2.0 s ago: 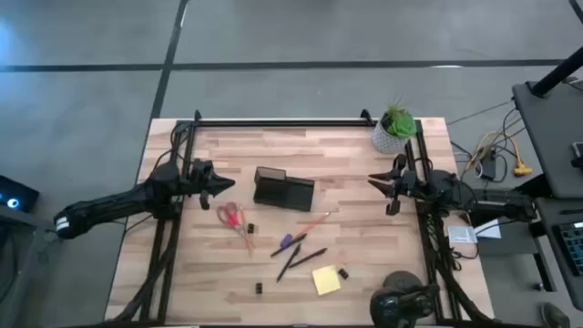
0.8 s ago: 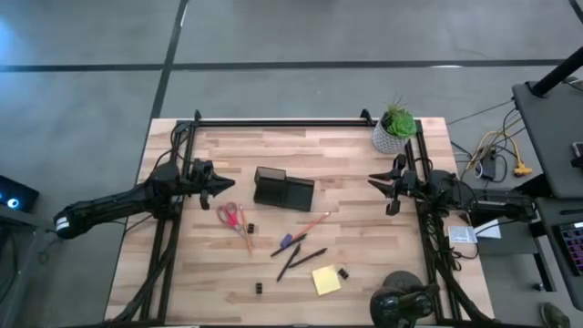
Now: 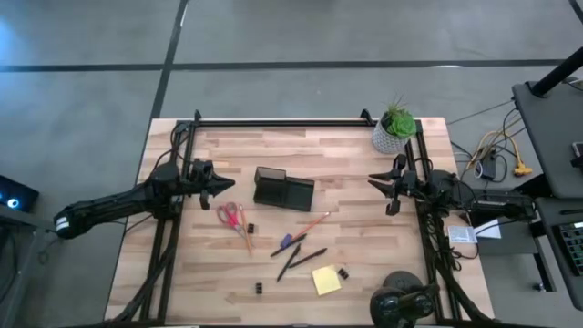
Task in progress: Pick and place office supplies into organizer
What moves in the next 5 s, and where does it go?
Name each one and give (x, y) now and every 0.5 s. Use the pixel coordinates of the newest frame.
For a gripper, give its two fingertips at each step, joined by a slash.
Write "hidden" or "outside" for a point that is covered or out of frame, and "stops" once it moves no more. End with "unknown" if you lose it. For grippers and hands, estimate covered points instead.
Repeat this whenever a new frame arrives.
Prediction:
robot's left gripper: (236, 184)/(236, 184) (236, 184)/(236, 184) (236, 184)/(236, 184) (231, 173)/(231, 173) (215, 151)/(215, 151) (233, 152)/(233, 152) (239, 176)/(239, 176) (232, 180)/(232, 180) (230, 210)/(235, 209) (224, 214)/(231, 211) (225, 213)/(232, 210)
robot's right gripper: (368, 180)/(368, 177) (368, 180)/(368, 177) (368, 180)/(368, 177) (369, 179)/(369, 175) (382, 160)/(381, 159) (382, 151)/(381, 150) (372, 156)/(372, 157) (368, 161)/(367, 161) (370, 163)/(378, 162) (367, 165)/(377, 163) (364, 167)/(375, 164)

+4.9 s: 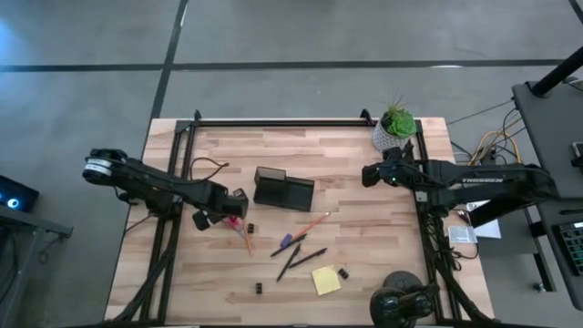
pink-handled scissors: (233, 222) (233, 222) (236, 216) (242, 183) (252, 172) (262, 162) (270, 153) (273, 155) (276, 157) stops
orange pencil: (246, 229) (246, 229) (247, 224) (251, 207) (256, 208) (260, 210) (263, 211) stops
black binder clip: (251, 228) (251, 228) (254, 225) (262, 219) stops
robot's left gripper: (227, 214)/(233, 211) (222, 214)/(229, 210) (225, 212)/(227, 211) (237, 162)/(238, 162) (257, 119)/(258, 120) (273, 138)/(274, 139) (270, 147)/(271, 148) (274, 148)/(274, 148) (277, 146)/(277, 147) (272, 142)/(273, 142) (271, 147)/(272, 147)

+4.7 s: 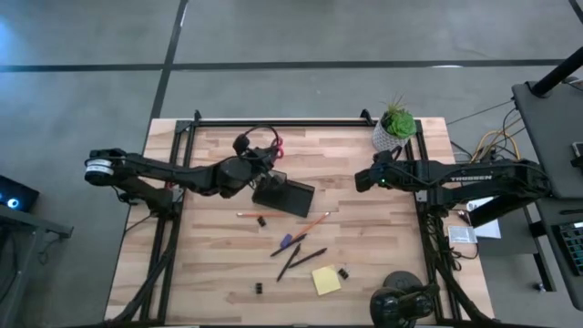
pink-handled scissors: (275, 156) (274, 163) (273, 170) (264, 172) stops
orange pencil: (263, 215) (263, 215) (263, 215) (263, 215) (263, 215) (263, 215) (263, 214) (259, 210) (255, 206) (252, 203) (251, 202)
robot's left gripper: (277, 145)/(277, 146) (267, 149)/(268, 149) (271, 157)/(276, 162) (270, 156)/(276, 163) (261, 182)/(265, 188) (251, 214)/(252, 220) (248, 210)/(249, 216) (247, 214)/(246, 219) (247, 217)/(247, 217) (237, 200)/(237, 200) (233, 181)/(233, 181)
robot's right gripper: (359, 174)/(369, 171) (359, 175)/(369, 170) (359, 175)/(369, 171) (359, 176)/(369, 171) (356, 185)/(365, 179) stops

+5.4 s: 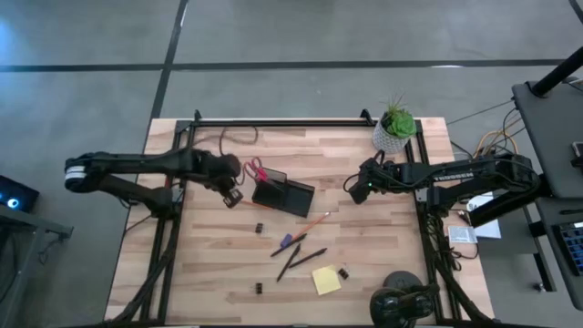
robot's left gripper: (235, 185)/(235, 185) (239, 195)/(239, 195) (245, 187)/(245, 187) (240, 161)/(240, 161) (230, 168)/(230, 168) (223, 171)/(223, 171) (224, 175)/(224, 175) (227, 179)/(227, 179) (228, 180)/(228, 180) (228, 180)/(228, 180) (222, 162)/(222, 162)
robot's right gripper: (355, 184)/(365, 177) (346, 193)/(354, 189) (321, 191)/(321, 191) (317, 175)/(317, 175) (318, 170)/(318, 170) (319, 169)/(319, 169) (318, 168)/(318, 168) (316, 173)/(316, 173) (316, 178)/(316, 178) (308, 190)/(309, 190) (304, 193)/(304, 193)

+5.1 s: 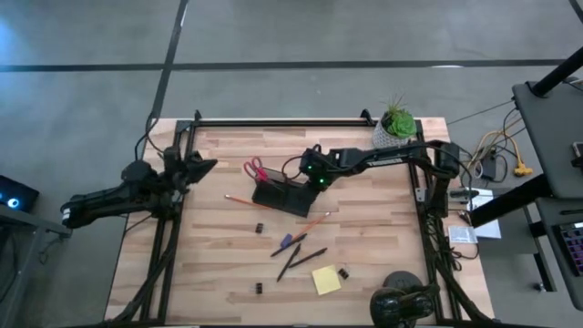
black mesh desk organizer: (283, 193) (293, 183) stops
robot's left gripper: (222, 163)/(222, 163) (229, 179)/(229, 179) (234, 193)/(234, 193) (228, 192)/(228, 192) (227, 197)/(229, 199) stops
robot's right gripper: (305, 193)/(305, 193) (315, 172)/(315, 172) (314, 166)/(314, 166) (311, 179)/(311, 179) (305, 186)/(307, 182) (288, 204)/(288, 204) (272, 216)/(272, 216) (270, 216)/(270, 215) (273, 209)/(273, 209) (273, 206)/(273, 206) (272, 213)/(272, 213)

